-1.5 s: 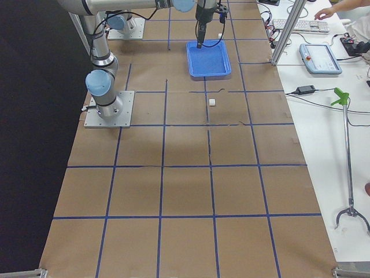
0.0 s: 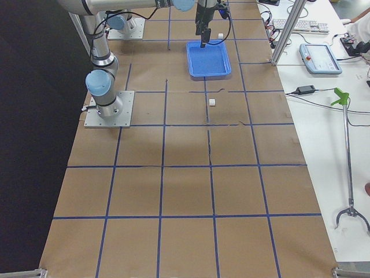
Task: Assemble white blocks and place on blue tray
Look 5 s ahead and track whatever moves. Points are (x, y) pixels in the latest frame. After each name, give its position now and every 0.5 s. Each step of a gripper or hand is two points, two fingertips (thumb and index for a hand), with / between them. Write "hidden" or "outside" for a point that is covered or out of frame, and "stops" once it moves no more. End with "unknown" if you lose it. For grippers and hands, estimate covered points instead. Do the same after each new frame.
small white block: (220, 36) (220, 36) (220, 36) hidden hidden hidden (220, 35) (221, 33) (216, 38) (212, 45) (208, 52)
robot's left gripper: outside outside (209, 2)/(211, 9) (220, 17)/(222, 24) (223, 30)/(225, 37) (222, 32)/(223, 39) (221, 34)/(222, 39) (222, 33)/(222, 35) (218, 36)/(216, 39) (212, 48)/(208, 50) (210, 53)/(205, 54)
robot's right gripper: (198, 36)/(202, 47) (202, 38)/(215, 46) (209, 42)/(226, 45) (220, 54)/(238, 53) (222, 66)/(239, 65) (219, 78)/(235, 77) (216, 89)/(231, 89) (208, 95)/(223, 94) (206, 99)/(220, 98) (204, 100)/(217, 99) (206, 101)/(216, 101)

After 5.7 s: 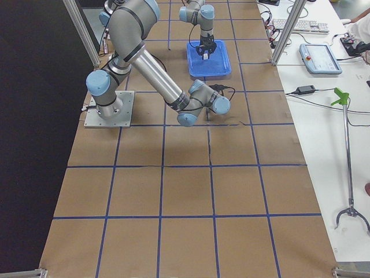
robot's left gripper: (208, 57)/(203, 58) (207, 58)/(202, 59) (207, 60)/(201, 60) (211, 52)/(199, 54) (206, 28)/(193, 30) (201, 2)/(190, 8) outside outside outside stops
robot's right gripper: (209, 101)/(214, 101) (215, 99)/(221, 98) (215, 93)/(221, 93) (214, 91)/(220, 91) (213, 85)/(219, 85) (213, 70)/(218, 70) (210, 59)/(215, 59) (206, 58)/(212, 57) (204, 60)/(209, 60) (203, 60)/(207, 60) (202, 58)/(207, 58)

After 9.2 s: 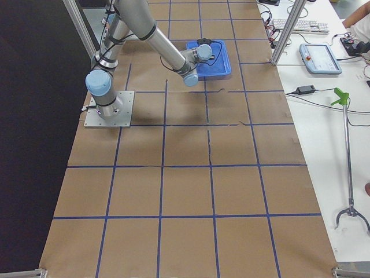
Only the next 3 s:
human hand: outside outside outside (345, 32)/(339, 30) (345, 32)/(339, 30) (341, 27)/(336, 25) (335, 19)/(331, 16)
robot's right gripper: (200, 58)/(206, 59) (199, 58)/(206, 58) (202, 56)/(214, 57) (206, 53)/(219, 57) (209, 52)/(219, 62) (205, 48)/(209, 59) (203, 35)/(206, 46)

